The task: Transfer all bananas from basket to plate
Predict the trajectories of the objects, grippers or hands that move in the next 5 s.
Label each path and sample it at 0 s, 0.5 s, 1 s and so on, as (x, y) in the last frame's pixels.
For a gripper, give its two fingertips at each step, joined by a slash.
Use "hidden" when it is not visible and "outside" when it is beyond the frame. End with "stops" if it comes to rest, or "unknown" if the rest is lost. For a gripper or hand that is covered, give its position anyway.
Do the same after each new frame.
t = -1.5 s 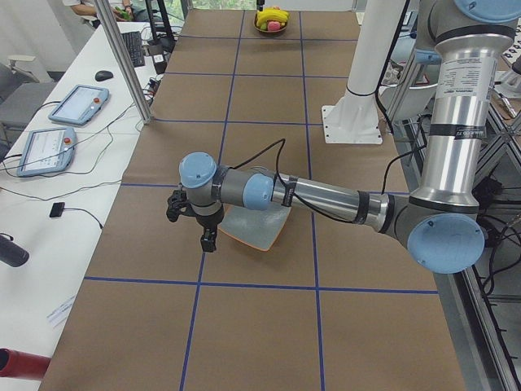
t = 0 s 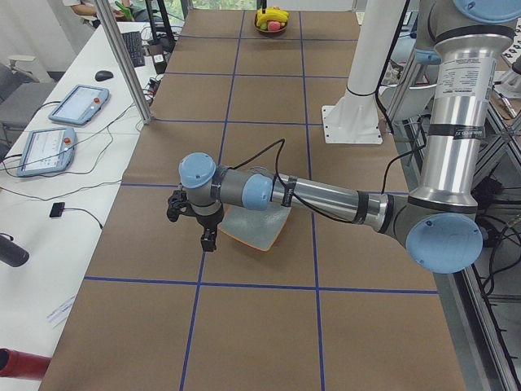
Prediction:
yellow banana: (272, 17) (272, 17) (272, 17) (272, 17) (271, 16) (270, 16) (266, 20) (260, 28) (253, 36) (254, 54) (256, 72)
robot's left gripper: (213, 248)/(219, 222) (214, 248)/(220, 223) (214, 248)/(220, 222) (214, 248)/(220, 222) (214, 248)/(220, 222) (214, 248)/(220, 222) (211, 243)/(217, 218) (205, 215)/(213, 191) (212, 170)/(218, 147) (226, 136)/(230, 116) (236, 123)/(243, 104)
robot's right gripper: (264, 13)/(262, 5) (265, 16)/(264, 8) (266, 18)/(264, 11) (267, 19)/(265, 13) (263, 18)/(262, 15) (262, 16)/(261, 13) (260, 11)/(259, 7) (252, 19)/(253, 17) (244, 36)/(245, 34) (240, 59)/(241, 57) (246, 76)/(247, 75)

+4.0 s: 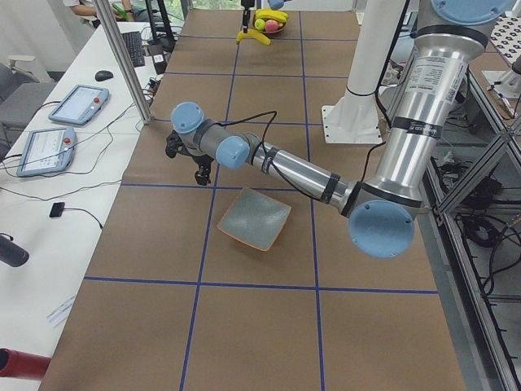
yellow banana: (253, 36) (254, 54) (256, 72) (256, 86) (253, 89) (250, 91) (251, 91) (251, 91) (251, 91) (252, 91) (251, 98)
robot's left gripper: (211, 171)/(218, 148) (226, 137)/(230, 116) (236, 123)/(243, 104) (243, 113)/(253, 95) (246, 106)/(257, 88) (250, 100)/(260, 82) (252, 100)/(261, 81) (254, 100)/(263, 82) (255, 99)/(263, 83) (258, 95)/(262, 86) (258, 95)/(261, 86)
robot's right gripper: (244, 36)/(245, 34) (240, 58)/(241, 57) (246, 76)/(247, 75) (247, 83)/(248, 82) (244, 85)/(246, 85) (242, 87)/(244, 87) (242, 86)/(243, 86) (241, 86)/(243, 86) (241, 85)/(243, 85) (241, 84)/(243, 85) (242, 81)/(245, 82)

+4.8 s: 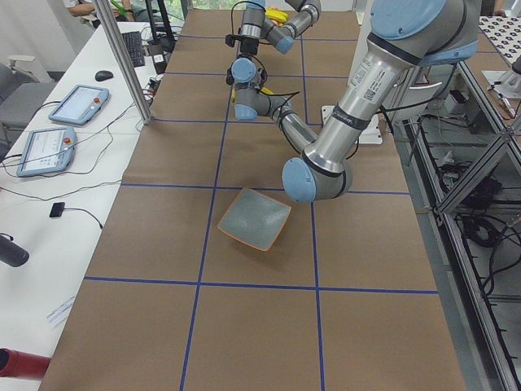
yellow banana: (252, 91) (249, 111) (246, 131) (244, 164) (243, 197) (244, 212) (247, 214) (250, 215) (253, 218) stops
robot's left gripper: (258, 94)/(262, 86) (258, 101)/(261, 92) (251, 132)/(253, 123) (249, 177)/(251, 168) (249, 209)/(251, 199) (251, 214)/(252, 205) (254, 219)/(255, 210) (258, 220)/(259, 212) (258, 221)/(259, 213) (259, 224)/(261, 212) (258, 223)/(261, 207)
robot's right gripper: (241, 83)/(244, 84) (244, 75)/(248, 78) (244, 72)/(249, 74) (243, 72)/(247, 74) (240, 72)/(245, 73) (238, 72)/(243, 73) stops

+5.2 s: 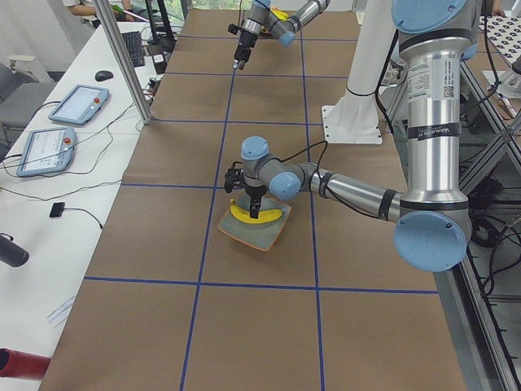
yellow banana: (272, 14) (272, 14) (272, 14) (272, 14) (272, 14) (272, 14) (272, 14) (272, 14) (271, 13) (269, 13) (264, 31)
robot's left gripper: (256, 219)/(259, 201) (255, 207)/(258, 189) (255, 206)/(257, 187) (254, 206)/(257, 186) (254, 203)/(255, 183) (253, 202)/(255, 182) (253, 202)/(255, 182) (253, 200)/(255, 180) (254, 193)/(254, 173) (253, 191)/(253, 171) (249, 183)/(249, 163)
robot's right gripper: (235, 69)/(240, 70) (237, 46)/(241, 45) (252, 26)/(254, 22) (260, 16)/(260, 7) (263, 15)/(265, 5) (264, 17)/(268, 7) (266, 18)/(269, 8) (269, 17)/(270, 13) (267, 16)/(268, 11) (265, 9)/(266, 4) (259, 16)/(259, 13)

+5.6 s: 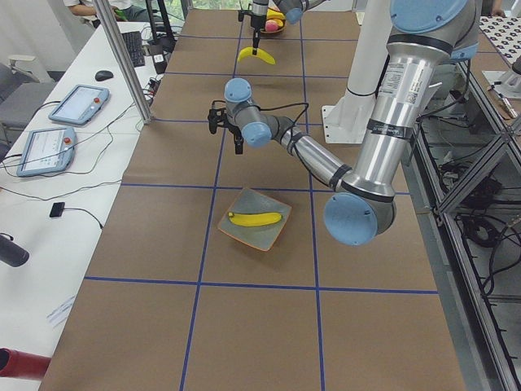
yellow banana: (256, 55) (260, 76) (258, 87) (258, 89) (259, 88) (259, 88) (260, 88) (261, 88) (257, 98) (252, 109) (237, 133)
robot's left gripper: (239, 149)/(238, 129) (249, 122)/(251, 103) (257, 109)/(263, 90) (265, 104)/(272, 85) (268, 101)/(276, 82) (268, 98)/(276, 79) (267, 97)/(275, 79) (268, 95)/(274, 81) (269, 91)/(272, 84) (260, 109)/(262, 101) (245, 144)/(246, 136)
robot's right gripper: (254, 57)/(255, 54) (256, 77)/(257, 76) (252, 84)/(253, 83) (251, 85)/(252, 84) (252, 85)/(253, 85) (255, 86)/(256, 86) (257, 85)/(258, 85) (258, 84)/(258, 85) (258, 79)/(260, 82) (256, 65)/(258, 69) (250, 65)/(254, 67)

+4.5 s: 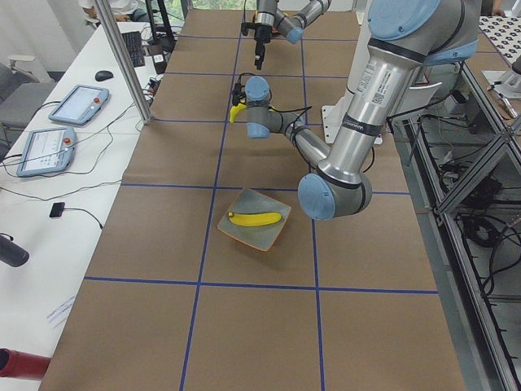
yellow banana: (252, 110) (235, 135) (221, 160) (232, 177) (243, 193) (248, 198) (251, 200) (254, 204) (256, 209) stops
robot's left gripper: (258, 111)/(260, 103) (244, 146)/(245, 138) (232, 164)/(233, 156) (239, 187)/(242, 180) (254, 200)/(257, 194) (260, 205)/(263, 199) (262, 206)/(265, 200) (262, 206)/(267, 196) (260, 198)/(267, 182) (257, 184)/(265, 169) (257, 183)/(263, 167)
robot's right gripper: (256, 65)/(258, 69) (250, 65)/(253, 67) (248, 68)/(251, 69) (248, 73)/(252, 74) (248, 75)/(252, 75) (248, 75)/(252, 75) (248, 75)/(252, 75) (248, 75)/(252, 75) (247, 71)/(251, 71) (241, 45)/(244, 44) (254, 24)/(255, 20)

